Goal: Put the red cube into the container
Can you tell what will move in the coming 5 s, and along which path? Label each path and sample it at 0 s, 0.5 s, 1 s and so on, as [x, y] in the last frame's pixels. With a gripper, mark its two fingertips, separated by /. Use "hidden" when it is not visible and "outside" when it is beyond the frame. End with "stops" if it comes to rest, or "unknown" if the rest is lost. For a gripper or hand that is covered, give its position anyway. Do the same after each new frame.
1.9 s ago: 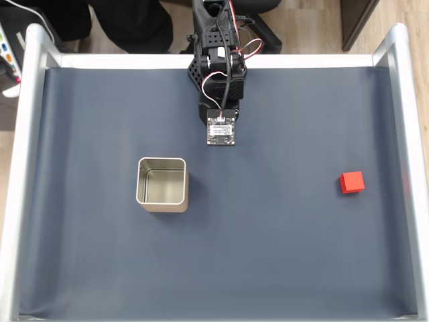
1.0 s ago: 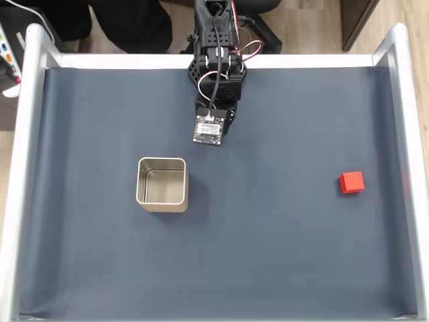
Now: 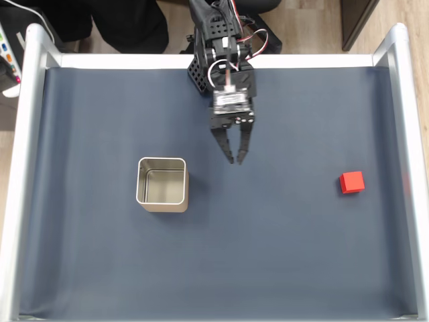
red cube: [352, 182] [352, 182] [352, 182] [352, 182] [352, 182] [352, 182] [351, 183] [350, 183] [342, 183] [302, 189] [226, 184]
gripper: [236, 167]/[236, 167] [287, 164]/[287, 164] [325, 165]/[331, 162] [331, 169]/[354, 160] [334, 172]/[359, 161] [334, 181]/[358, 171] [340, 185]/[363, 177] [339, 185]/[352, 181] [329, 184]/[340, 179] [295, 189]/[309, 187] [219, 186]/[232, 189]

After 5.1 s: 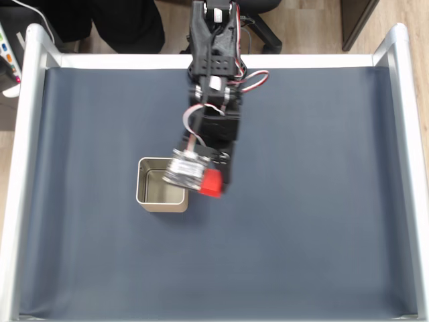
red cube: [210, 182] [170, 173] [157, 176] [157, 180] [160, 183] [164, 188] [169, 191] stops
gripper: [203, 183]/[217, 187] [167, 175]/[179, 181] [153, 181]/[164, 187] [154, 184]/[164, 190] [155, 187]/[165, 194] [154, 188]/[170, 199] [154, 187]/[173, 201] [153, 190]/[156, 191] [190, 191]/[190, 191] [221, 175]/[221, 175] [221, 170]/[221, 170]

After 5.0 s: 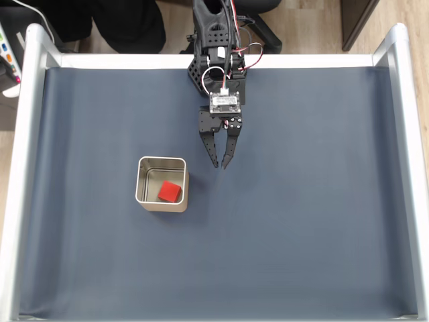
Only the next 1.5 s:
gripper: [221, 170]/[221, 170] [220, 159]/[220, 159] [218, 142]/[218, 142] [218, 136]/[218, 136]

